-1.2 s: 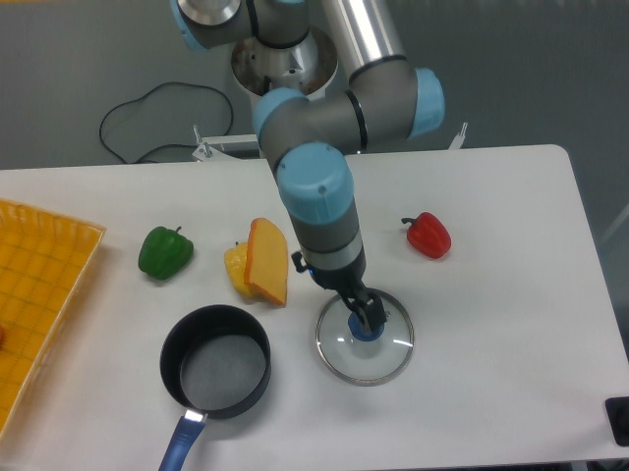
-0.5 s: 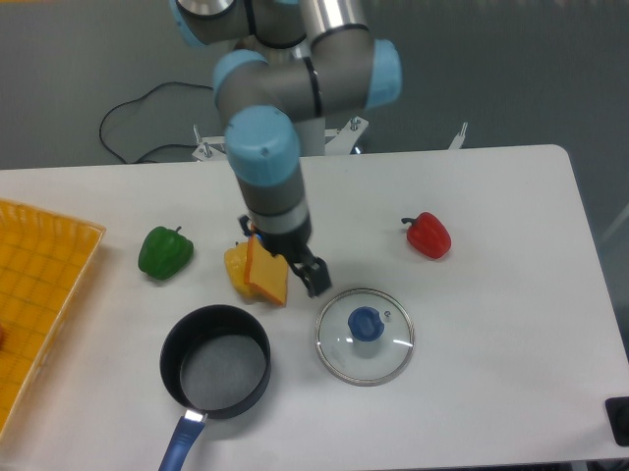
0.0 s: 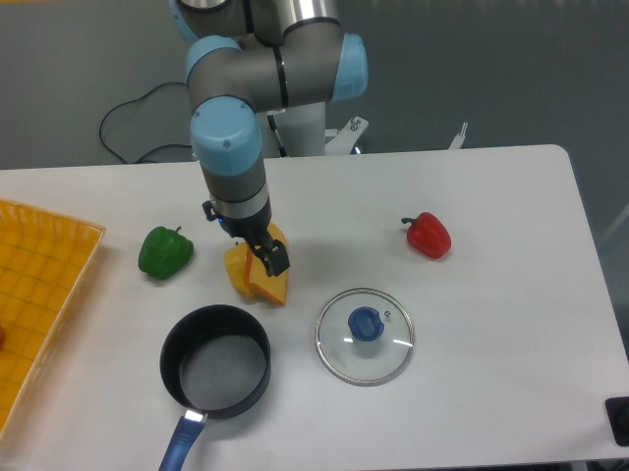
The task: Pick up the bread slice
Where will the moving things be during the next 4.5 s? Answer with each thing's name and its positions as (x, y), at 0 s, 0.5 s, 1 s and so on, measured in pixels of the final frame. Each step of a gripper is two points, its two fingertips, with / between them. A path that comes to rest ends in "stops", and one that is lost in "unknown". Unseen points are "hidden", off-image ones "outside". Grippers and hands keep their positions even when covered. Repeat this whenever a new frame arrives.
gripper: (270, 269)/(235, 233) (267, 273)/(234, 237) (282, 252)/(235, 235) (286, 253)/(236, 246) (281, 262)/(232, 254) (276, 265)/(239, 258) (264, 263)/(249, 260) (260, 263)/(255, 263) (263, 260)/(259, 259) (264, 265)/(260, 264)

